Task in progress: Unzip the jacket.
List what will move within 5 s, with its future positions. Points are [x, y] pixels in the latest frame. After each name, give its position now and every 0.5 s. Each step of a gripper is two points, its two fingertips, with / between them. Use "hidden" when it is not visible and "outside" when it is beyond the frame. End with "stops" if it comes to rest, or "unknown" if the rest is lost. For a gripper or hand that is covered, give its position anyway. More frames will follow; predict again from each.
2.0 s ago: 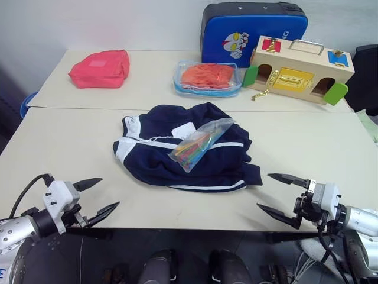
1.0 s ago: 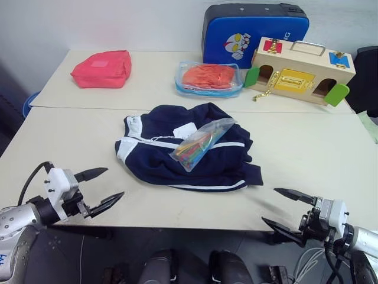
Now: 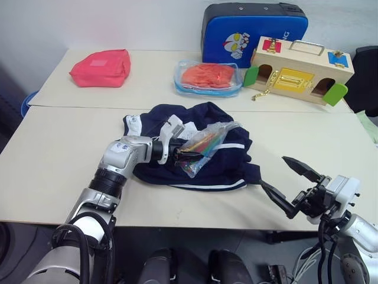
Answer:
navy zip-up jacket: [187, 149] [183, 148] [182, 148] [182, 148] [182, 148] [181, 151] [179, 153] [179, 157] [181, 164] [184, 175] [183, 178]
clear bag of colorful sticks: [206, 147] [134, 117] [26, 155] [20, 176] [7, 186] [6, 188] [5, 189] stops
white paper tags on zipper string: [190, 133] [188, 133] [188, 133] [188, 132] [188, 131] [186, 134] [184, 135] [185, 139] [189, 145] [192, 154] [192, 159]
left gripper: [203, 154]/[204, 157] [137, 131]/[139, 135] [32, 155]/[45, 162] [56, 157]/[78, 169] [133, 155]/[142, 175] [134, 180]/[137, 186] [133, 187]/[134, 191] [131, 193]/[132, 197] [129, 202]/[129, 207] [124, 217]/[124, 224] [110, 213]/[114, 234]
right gripper: [282, 157]/[259, 180] [246, 158]/[232, 189] [216, 166]/[210, 200] [216, 165]/[211, 192] [211, 167]/[210, 185] [225, 184]/[223, 192] [221, 163]/[218, 182] [222, 170]/[221, 186] [232, 195]/[230, 204] [241, 215]/[241, 224] [244, 202]/[249, 230]

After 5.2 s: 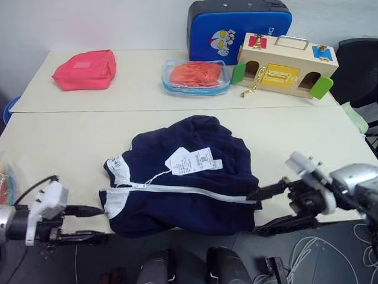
navy zip-up jacket: [182, 179] [182, 179] [183, 175] [180, 165] [175, 159] [175, 160] [176, 160] [179, 172] [180, 182] [180, 184] [178, 185]
white paper tags on zipper string: [191, 161] [191, 161] [190, 156] [185, 144] [181, 136] [182, 138] [184, 138] [183, 146] [183, 155] [183, 160] [182, 160]
left gripper: [105, 211]/[110, 238] [111, 168]/[120, 184] [124, 149]/[133, 158] [127, 142]/[129, 144] [105, 138]/[112, 145] [90, 157]/[102, 177] [111, 177]/[120, 204] [130, 210]/[134, 222] [130, 228]/[131, 236] [120, 214]/[123, 228] [108, 157]/[122, 179]
right gripper: [246, 197]/[253, 232] [235, 156]/[239, 177] [223, 137]/[221, 148] [215, 131]/[214, 134] [225, 122]/[221, 131] [247, 141]/[243, 162] [244, 187]/[247, 210] [250, 221]/[252, 232] [254, 237]/[262, 255] [247, 219]/[259, 250] [239, 157]/[236, 170]

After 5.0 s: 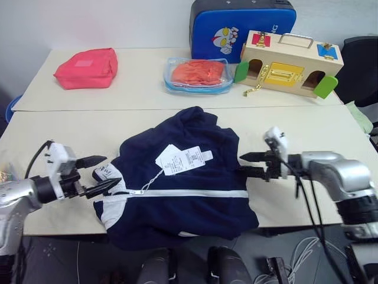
navy zip-up jacket: [178, 185] [176, 184] [175, 179] [175, 176] [175, 176] [174, 176] [173, 177] [173, 177] [172, 178] stops
clear bag of colorful sticks: [4, 189] [3, 192] [2, 194] [2, 194] [2, 194] [2, 196] [1, 199] stops
white paper tags on zipper string: [182, 160] [181, 159] [180, 152] [180, 147] [179, 147] [175, 148] [167, 151] [194, 147] [222, 142] [249, 143] [267, 148]
left gripper: [108, 157]/[122, 179] [127, 156]/[133, 165] [118, 148]/[124, 158] [117, 149]/[126, 166] [133, 160]/[141, 184] [138, 164]/[145, 188] [138, 164]/[145, 189] [137, 167]/[144, 190] [136, 169]/[143, 191] [127, 168]/[135, 192] [112, 167]/[121, 193]
right gripper: [239, 157]/[236, 170] [217, 149]/[217, 155] [231, 142]/[228, 151] [227, 139]/[223, 155] [191, 137]/[189, 158] [170, 140]/[166, 154] [161, 156]/[160, 158] [191, 150]/[190, 152] [220, 144]/[220, 146] [255, 143]/[252, 150] [283, 147]/[276, 161]

